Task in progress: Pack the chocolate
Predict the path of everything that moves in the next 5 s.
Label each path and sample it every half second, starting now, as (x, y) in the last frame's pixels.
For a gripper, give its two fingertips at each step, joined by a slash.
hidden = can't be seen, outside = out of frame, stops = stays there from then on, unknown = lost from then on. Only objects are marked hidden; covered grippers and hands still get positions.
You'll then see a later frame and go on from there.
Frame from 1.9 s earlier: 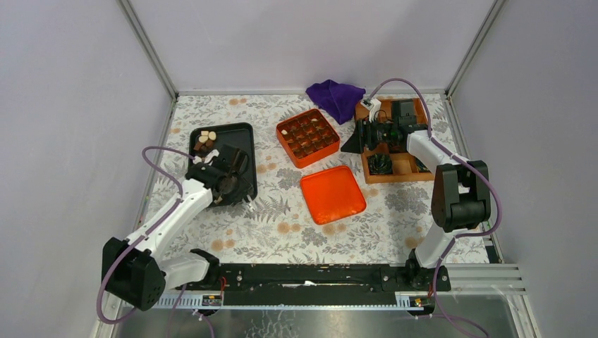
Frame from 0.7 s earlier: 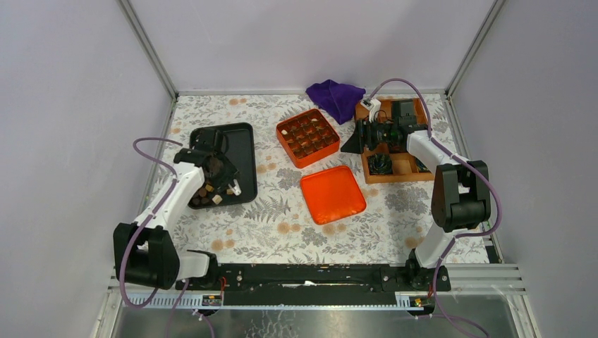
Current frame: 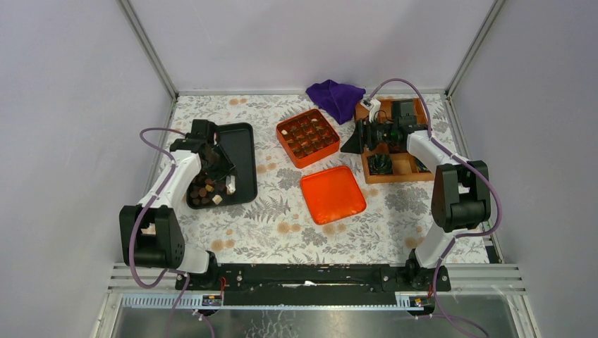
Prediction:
metal tongs with white handle: (228, 182) (226, 181) (224, 178) (222, 175) (224, 167) (225, 160) (230, 153) (276, 137) (295, 130) (298, 135) (299, 136)
brown chocolate piece: hidden hidden (224, 171) (224, 164) (228, 153) (232, 144) (239, 135) (288, 117) (305, 111) (308, 118) (310, 120)
robot's left gripper: (231, 180)/(237, 175) (228, 180)/(236, 175) (223, 175)/(231, 170) (219, 173)/(229, 168) (223, 170)/(231, 165) (225, 165)/(232, 161) (231, 160)/(238, 155) (273, 145)/(280, 141) (292, 136)/(299, 133) (294, 139)/(302, 137) (294, 140)/(303, 138)

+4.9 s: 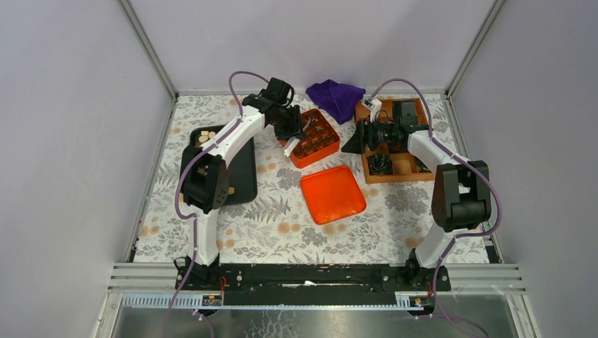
metal tongs with white handle: (299, 136) (298, 136) (297, 134) (289, 130) (258, 153) (238, 176) (228, 194) stops
robot's left gripper: (294, 140)/(303, 139) (293, 141)/(303, 139) (292, 138)/(302, 136) (288, 134)/(295, 132) (254, 160)/(262, 158) (230, 188)/(238, 186) (224, 205)/(233, 203) (223, 205)/(234, 201) (227, 199)/(235, 197) (228, 196)/(237, 193) (231, 200)/(241, 197)

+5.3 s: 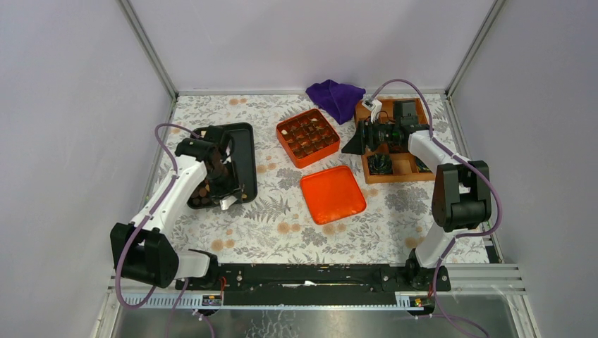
metal tongs with white handle: (232, 197) (232, 197) (241, 187) (269, 157) (293, 131) (290, 134) (290, 136) (278, 140) (231, 158) (216, 168) (214, 174)
caramel square chocolate: (243, 196) (242, 193) (251, 180) (279, 146) (304, 116) hidden hidden hidden (302, 126) stops
robot's left gripper: (231, 203)/(241, 200) (232, 206)/(240, 204) (235, 194)/(242, 191) (271, 150)/(278, 148) (289, 134)/(296, 134) (286, 140)/(293, 140) (285, 142)/(293, 142) (283, 140)/(292, 140) (229, 156)/(239, 154) (212, 177)/(222, 173) (212, 180)/(222, 175)
robot's right gripper: (342, 150)/(350, 146) (342, 150)/(350, 146) (342, 150)/(350, 146) (342, 151)/(350, 146) (342, 151)/(350, 146) (342, 151)/(350, 147) (342, 151)/(350, 147) (343, 153)/(351, 148) (356, 146)/(375, 139) stops

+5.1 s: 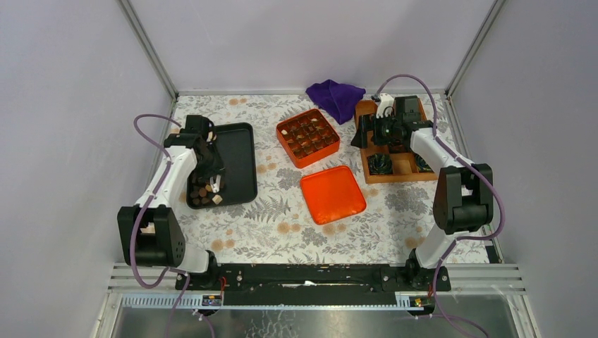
metal tongs with white handle: (214, 175) (216, 177) (218, 177) (222, 172) (230, 163) (259, 148) (270, 145) (275, 145) (279, 145) (253, 151) (217, 159)
round white chocolate: hidden hidden hidden hidden (237, 149) (271, 130) (282, 130) (285, 134) (289, 138) stops
robot's left gripper: (212, 179)/(222, 175) (212, 179)/(222, 175) (214, 178)/(222, 174) (221, 174)/(228, 171) (227, 168)/(235, 165) (257, 154)/(264, 152) (279, 146)/(287, 146) (276, 146)/(284, 146) (273, 148)/(283, 148) (269, 143)/(278, 143) (211, 155)/(220, 152)

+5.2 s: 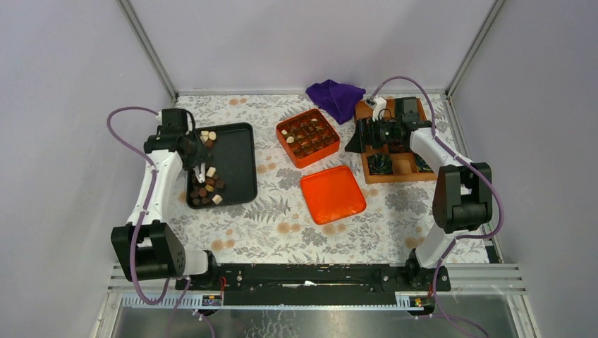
metal tongs with white handle: (201, 162) (204, 168) (208, 173) (208, 175) (204, 169) (205, 168) (207, 168) (210, 166) (218, 161) (259, 155) (298, 147)
light brown chocolate piece: hidden hidden hidden (212, 157) (212, 157) (212, 157) (213, 156) (216, 153) (227, 144) (273, 135) (314, 127)
robot's left gripper: (198, 164)/(206, 159) (192, 173)/(199, 168) (207, 181)/(212, 177) (211, 179)/(217, 174) (203, 174)/(212, 168) (205, 175)/(214, 169) (209, 173)/(216, 168) (210, 170)/(217, 166) (218, 167)/(224, 163) (256, 161)/(262, 159) (300, 150)/(306, 149)

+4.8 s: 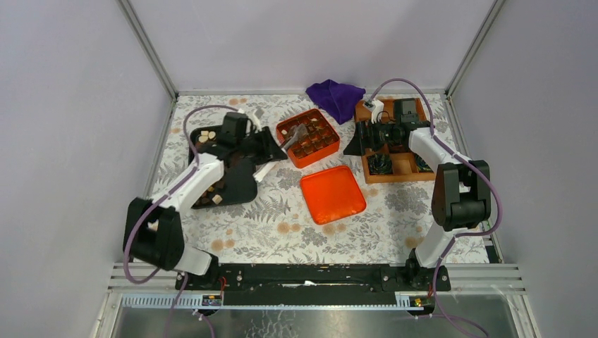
metal tongs with white handle: (282, 151) (301, 147) (309, 147) (307, 146) (283, 142) (260, 139) (240, 140) (226, 147) (217, 158) (213, 162) (212, 162)
light brown chocolate piece: (299, 131) (317, 129) (321, 132) (324, 134) (324, 134) (324, 134) (324, 134) (324, 134) hidden hidden hidden
robot's left gripper: (281, 158)/(287, 156) (306, 143)/(313, 142) (307, 147)/(314, 147) (306, 149)/(315, 149) (298, 145)/(308, 145) (262, 140)/(273, 140) (234, 142)/(245, 140) (224, 151)/(235, 148) (213, 164)/(223, 159) (212, 169)/(221, 162) (211, 169)/(220, 162)
robot's right gripper: (344, 152)/(357, 146) (345, 152)/(358, 146) (346, 152)/(359, 147) (346, 153)/(359, 147) (346, 152)/(359, 146) (350, 134)/(363, 124) (347, 123)/(361, 111) (329, 135)/(343, 121) (311, 145)/(328, 131) stops

